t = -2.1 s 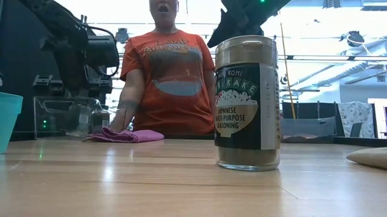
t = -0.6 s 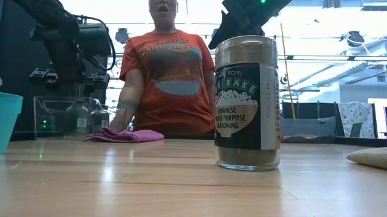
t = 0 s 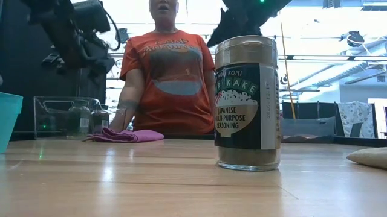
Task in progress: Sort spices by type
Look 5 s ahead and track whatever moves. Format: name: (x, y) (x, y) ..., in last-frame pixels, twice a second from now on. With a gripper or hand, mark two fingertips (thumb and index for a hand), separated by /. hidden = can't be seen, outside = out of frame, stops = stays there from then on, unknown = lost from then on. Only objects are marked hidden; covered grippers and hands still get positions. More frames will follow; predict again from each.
robot's left gripper: (85, 86)/(100, 87) (104, 65)/(113, 64) (131, 20)/(134, 15) (131, 20)/(134, 16) (132, 18)/(135, 14) (132, 18)/(135, 14) (131, 21)/(134, 17) (130, 23)/(133, 19) stops
robot's right gripper: (208, 45)/(219, 51) (198, 6)/(204, 18) outside outside outside outside outside (217, 15)/(265, 35) (216, 31)/(262, 46) (219, 38)/(268, 51) (212, 38)/(262, 52)

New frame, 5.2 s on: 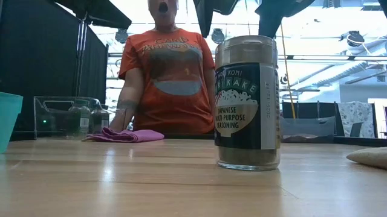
glass jar of furikake seasoning: (247, 103) (245, 103) (235, 101) (240, 102) (236, 86) (226, 61) hidden hidden hidden hidden hidden
hand on the left: (120, 136)/(112, 140) (120, 136)/(112, 140) (120, 136)/(112, 140) (120, 136)/(112, 140) (120, 136)/(112, 140) (120, 136)/(113, 140) (121, 136)/(114, 140) (121, 136)/(115, 140) (123, 136)/(117, 140) (125, 136)/(119, 140) (127, 136)/(121, 140)
robot's left gripper: (130, 25)/(132, 22) (129, 25)/(132, 22) (129, 25)/(132, 22) (129, 25)/(132, 22) (129, 25)/(132, 22) (129, 25)/(132, 22) (129, 28)/(131, 25) (128, 29)/(131, 25) (124, 37)/(127, 34) (124, 30)/(129, 29) (125, 28)/(129, 27)
robot's right gripper: (210, 39)/(261, 52) (210, 53)/(264, 64) (202, 65)/(257, 76) (206, 75)/(260, 84) (217, 84)/(262, 90) outside/(262, 17) outside outside outside outside outside

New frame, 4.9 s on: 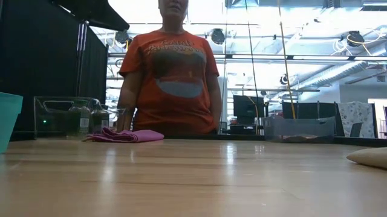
robot's left gripper: (125, 27)/(130, 25) (124, 29)/(128, 28) (124, 30)/(128, 28) (124, 30)/(128, 28) (124, 29)/(128, 28) (124, 29)/(128, 28) (124, 29)/(128, 28) (124, 29)/(128, 28) (124, 29)/(129, 28) (127, 26)/(131, 22) (132, 22)/(135, 13)

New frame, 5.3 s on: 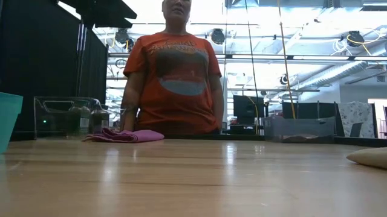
hand on the right: (217, 133)/(220, 138) (217, 133)/(220, 138) (218, 133)/(220, 138) (219, 133)/(221, 138) (219, 133)/(221, 138) (218, 133)/(221, 138) (218, 133)/(221, 138) (218, 133)/(220, 138) (213, 114)/(216, 117) (192, 24)/(197, 11) (194, 18)/(194, 5)
robot's left gripper: (133, 23)/(137, 15) (135, 15)/(139, 6) (141, 1)/outside outside outside outside outside (96, 9)/outside (98, 21)/(96, 12) (101, 34)/(99, 24) (103, 53)/(101, 47)
robot's right gripper: outside outside outside outside outside outside outside outside outside outside (307, 19)/(307, 19)

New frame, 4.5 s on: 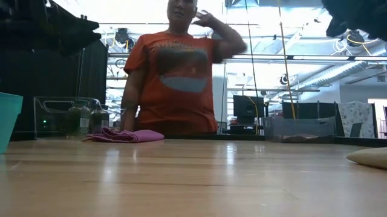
hand on the left: (131, 136)/(125, 140) (133, 136)/(127, 140) (135, 136)/(129, 140) (141, 135)/(135, 139) (151, 129)/(145, 136) (153, 127)/(147, 134) (144, 131)/(138, 136) (145, 125)/(140, 131) (151, 123)/(145, 128) (157, 128)/(149, 130) (159, 130)/(151, 131)
hand on the right: (192, 24)/(197, 11) (194, 18)/(194, 5) (195, 25)/(194, 14) (200, 31)/(196, 22) (208, 29)/(202, 22) (207, 27)/(202, 20) (196, 33)/(192, 25) (204, 88)/(205, 89) outside outside outside
robot's left gripper: (101, 34)/(99, 24) (103, 53)/(101, 47) (102, 56)/(102, 55) stops
robot's right gripper: outside (307, 19)/(307, 19) (306, 24)/(306, 24) (305, 41)/(305, 41) stops

